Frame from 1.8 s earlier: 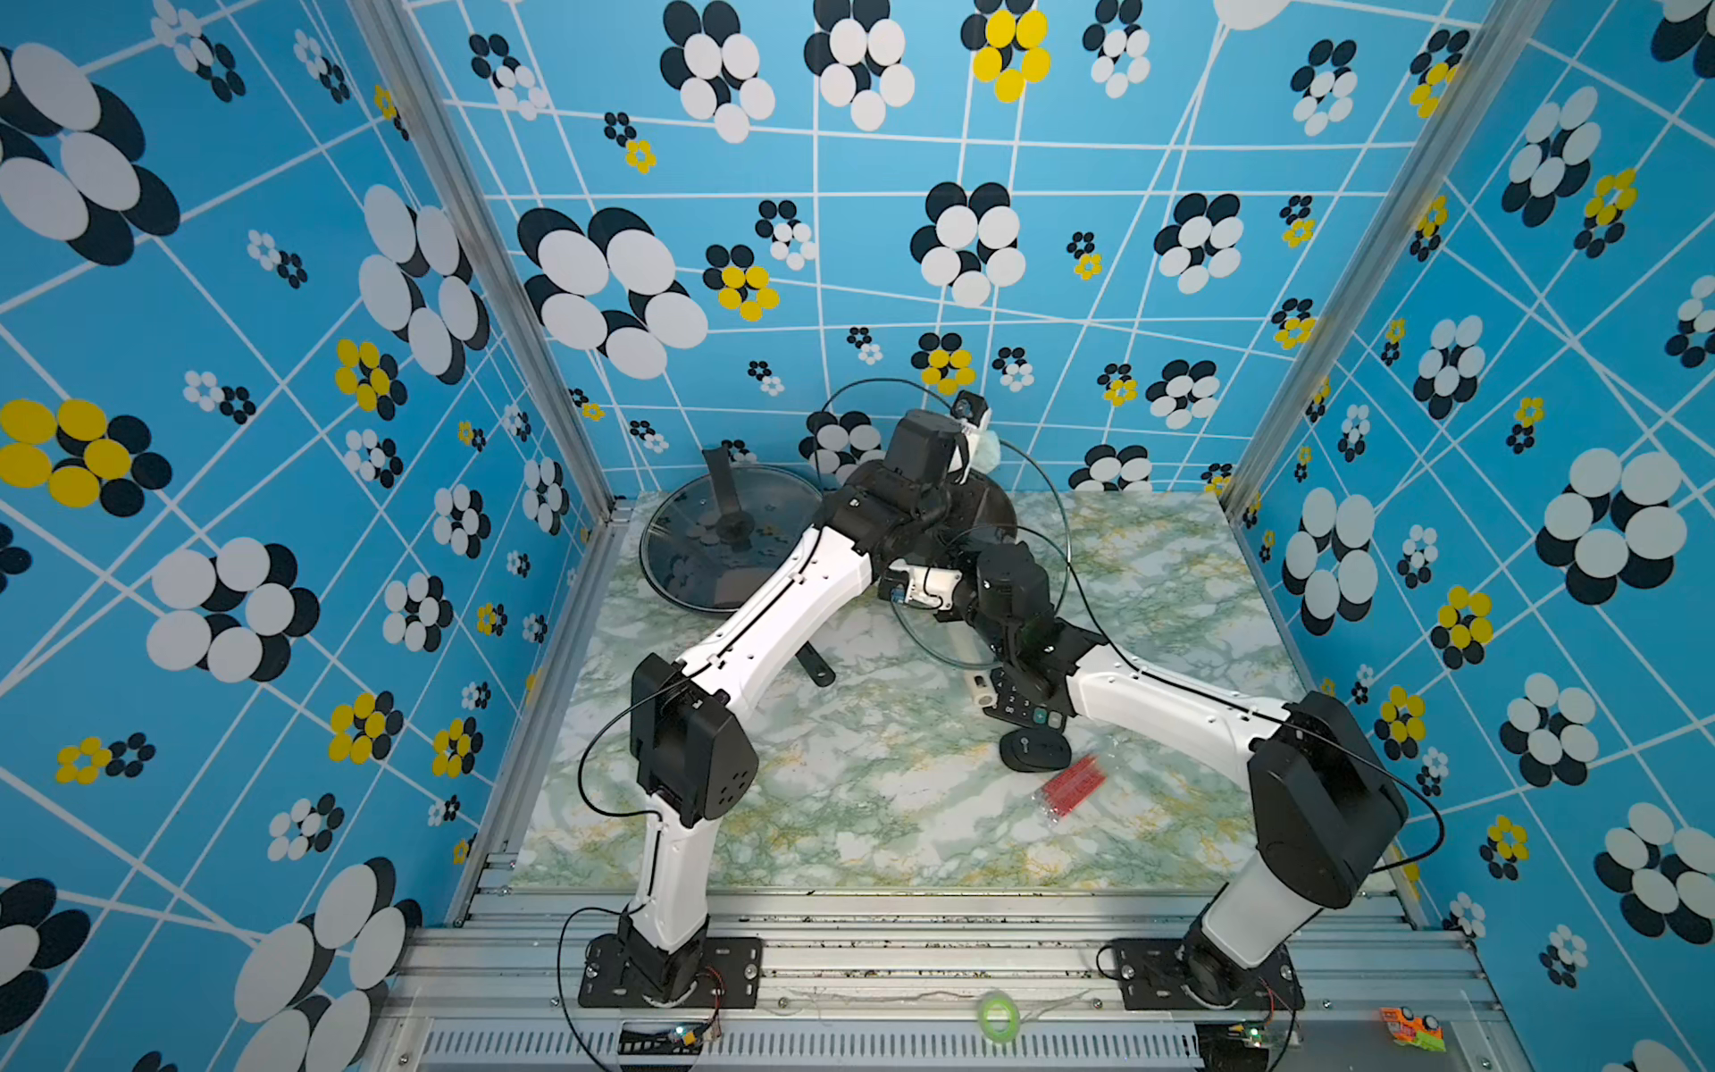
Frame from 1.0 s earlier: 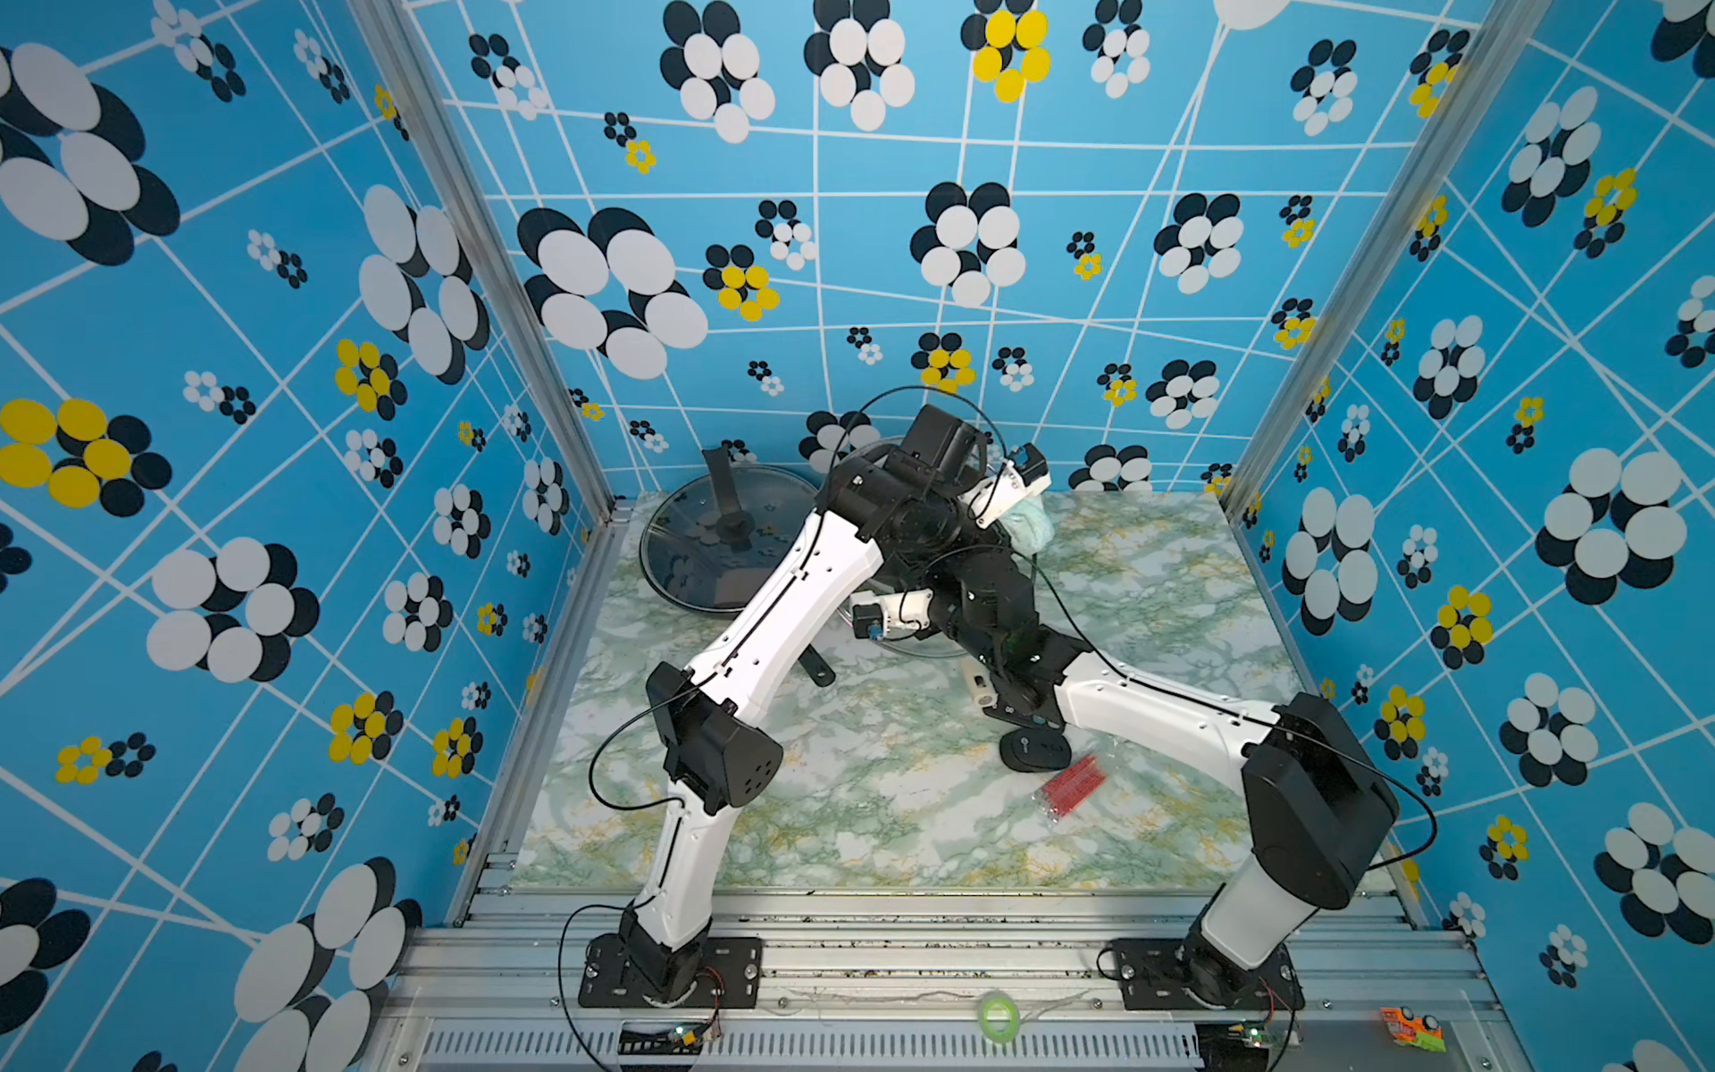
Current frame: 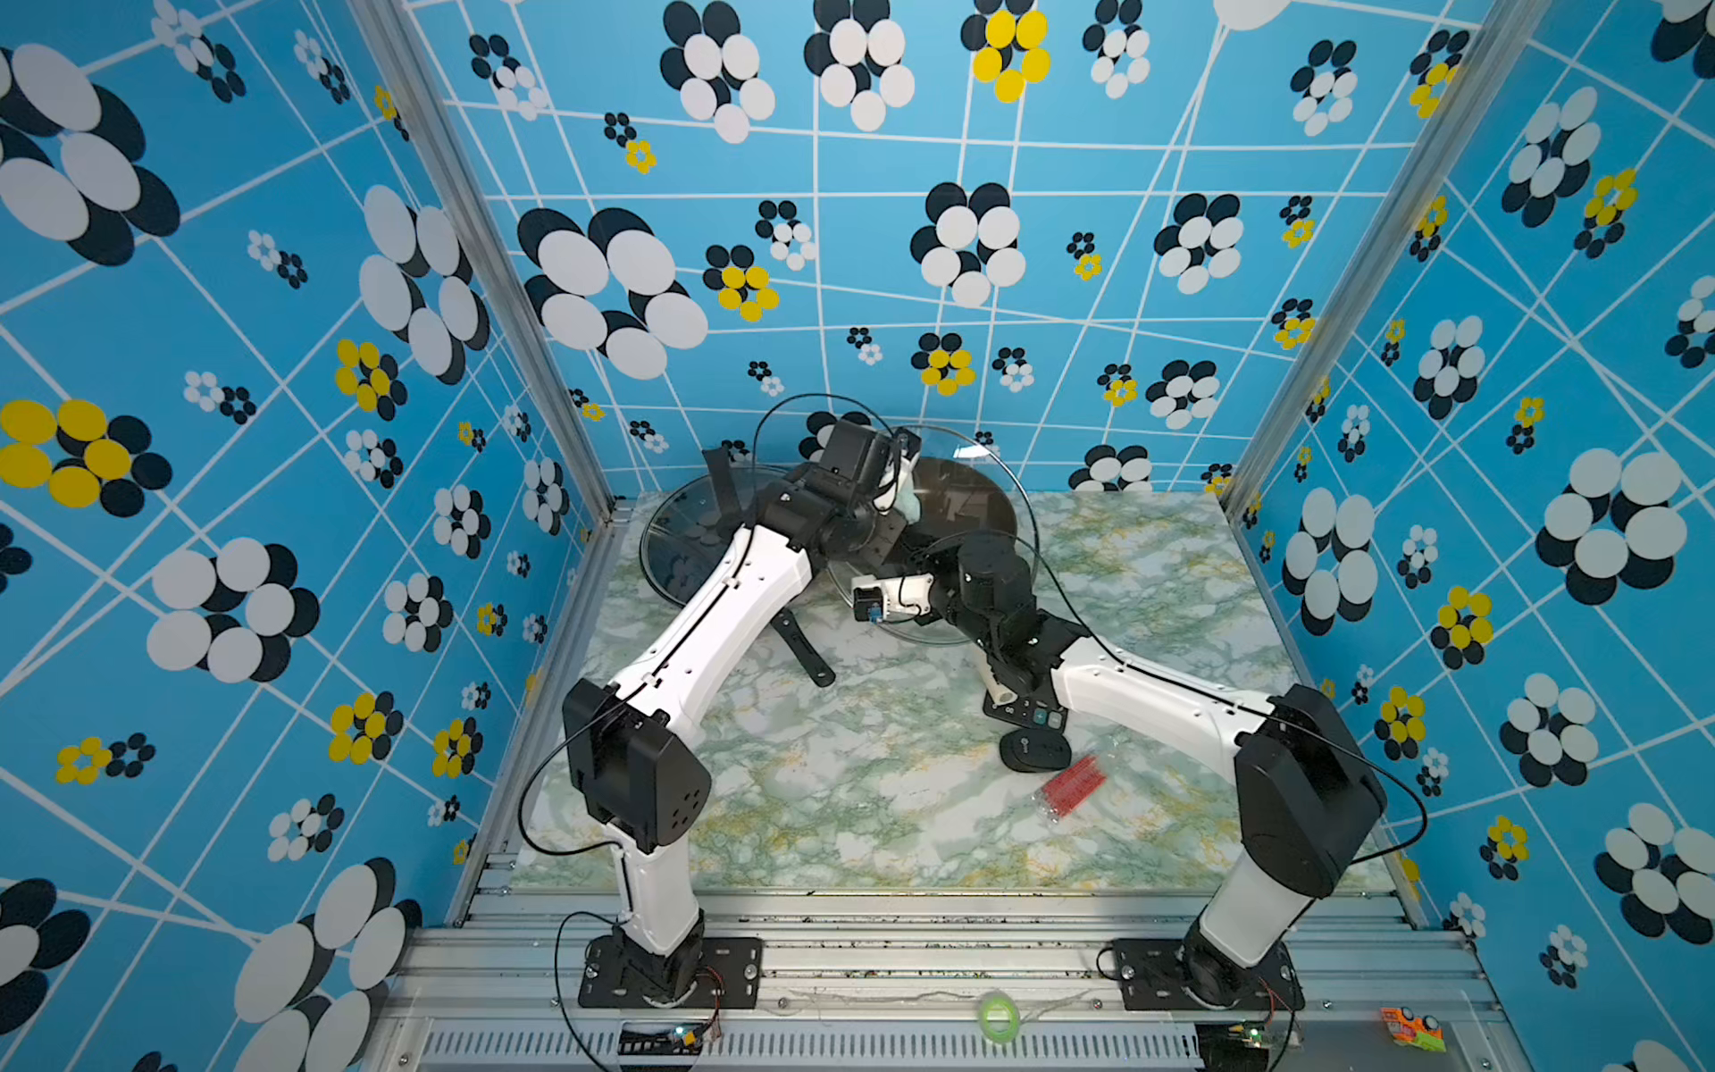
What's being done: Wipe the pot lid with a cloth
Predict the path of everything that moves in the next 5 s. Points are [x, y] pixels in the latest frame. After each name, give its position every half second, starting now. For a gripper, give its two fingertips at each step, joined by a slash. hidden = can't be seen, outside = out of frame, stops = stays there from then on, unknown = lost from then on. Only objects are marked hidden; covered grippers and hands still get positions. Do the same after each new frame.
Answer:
pale green cloth: [900, 496] [925, 492] [905, 483] hidden [874, 423] [897, 423] [932, 421] [983, 430] [961, 429] [971, 441] [999, 456]
robot's left gripper: [874, 520]/[882, 525] [862, 510]/[871, 514] [895, 509]/[904, 514] [815, 492]/[824, 495] [812, 470]/[821, 472] [908, 433]/[918, 438] [941, 452]/[949, 457] [957, 447]/[966, 451] [945, 451]/[954, 455] [946, 458]/[955, 462] [984, 476]/[993, 480]

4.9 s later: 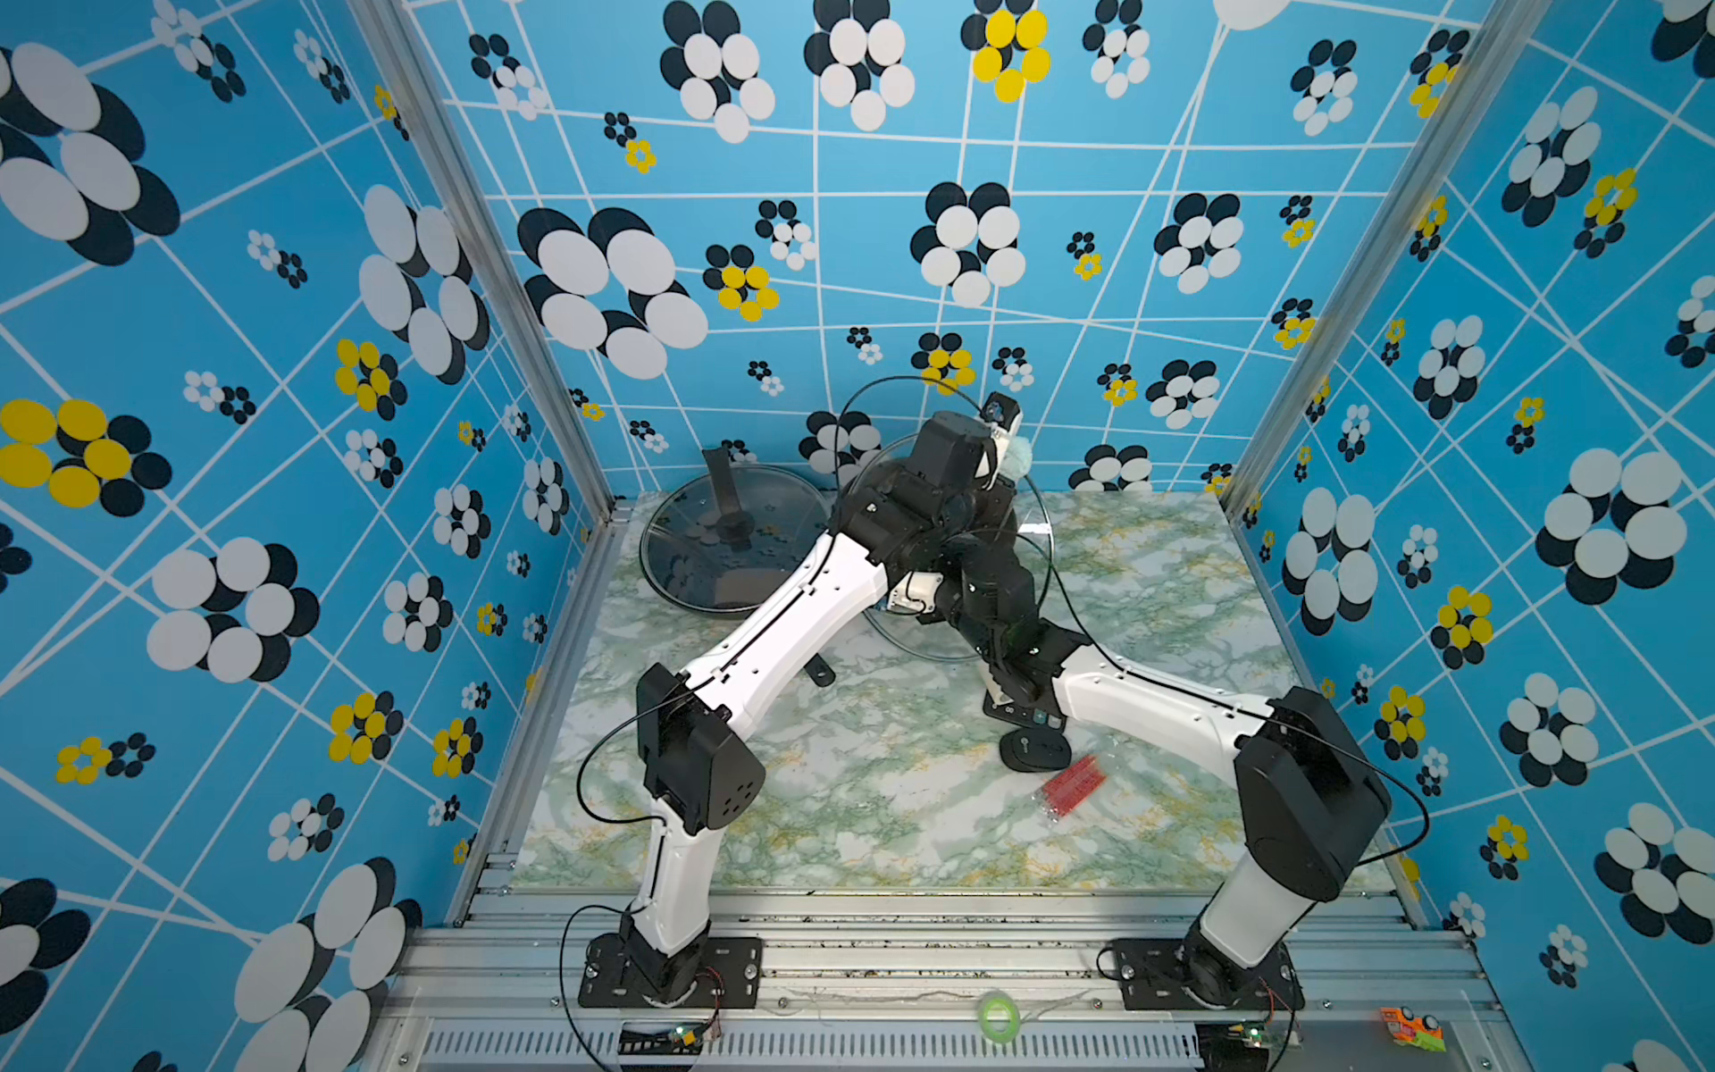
glass pot lid: [954, 549] [954, 548] [943, 534] [931, 494] [935, 486] [929, 520] stops
pale green cloth: [1005, 458] [983, 450] [904, 432] [792, 437] [803, 496] [845, 530] [841, 534] [841, 536] [853, 544] [885, 580] [893, 626]
robot's left gripper: [993, 480]/[1002, 484] [916, 458]/[925, 460] [960, 466]/[969, 469] [760, 431]/[769, 429] [828, 528]/[837, 526] [848, 556]/[858, 555] [840, 563]/[850, 562] [840, 566]/[849, 565] [842, 567]/[852, 567] [872, 611]/[922, 616] [868, 619]/[930, 632]
robot's right gripper: [907, 552]/[912, 533] [905, 553]/[910, 534] [908, 539]/[914, 520] [897, 470]/[912, 454] [918, 456]/[936, 449] [920, 493]/[936, 487] [916, 493]/[932, 487] [911, 488]/[927, 482] [900, 487]/[934, 475] [926, 399]/[994, 384] [1023, 485]/[1098, 479]

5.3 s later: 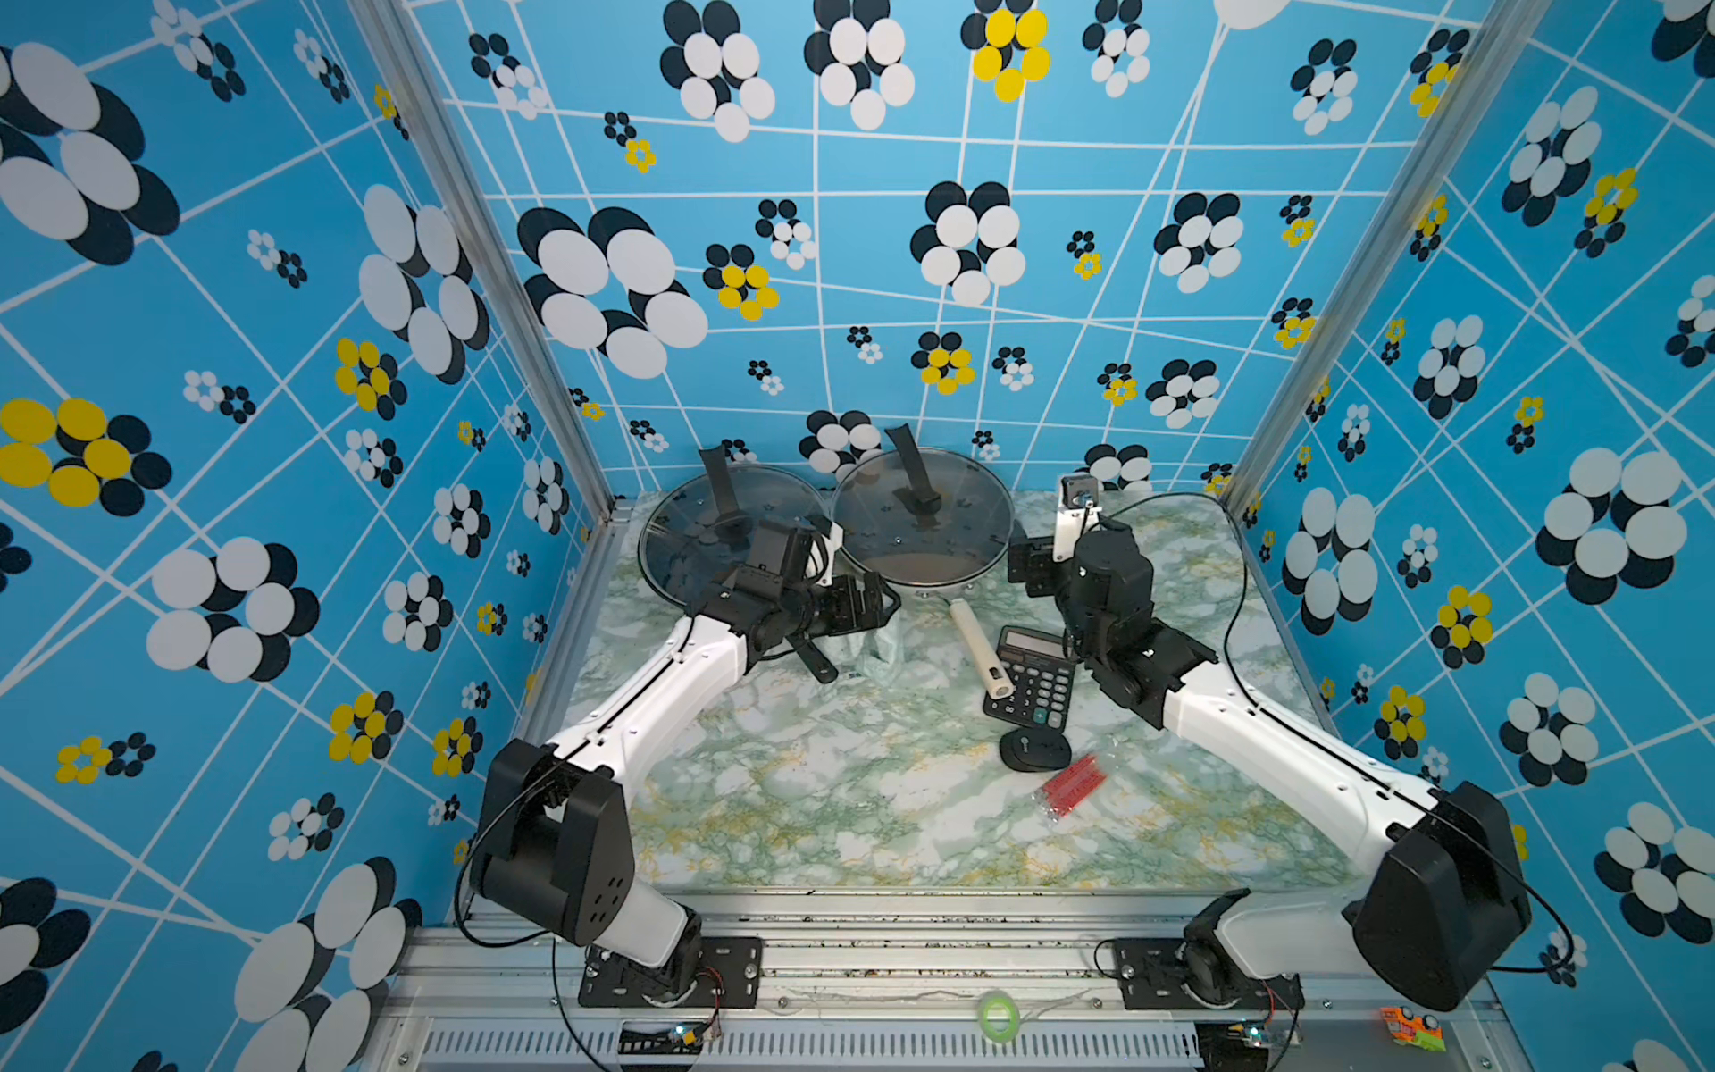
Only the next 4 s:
pale green cloth: [874, 635] [833, 651] [833, 673] stops
robot's left gripper: [844, 615]/[900, 602] [808, 606]/[866, 576] [698, 744]/[760, 706] [660, 659]/[726, 638] [673, 661]/[737, 654] [679, 646]/[743, 642] stops
robot's right gripper: [1016, 525]/[1088, 518] [953, 604]/[1018, 586] [1111, 586]/[1191, 592] [1167, 649]/[1242, 668] [1135, 647]/[1203, 661] [1130, 637]/[1197, 649] stops

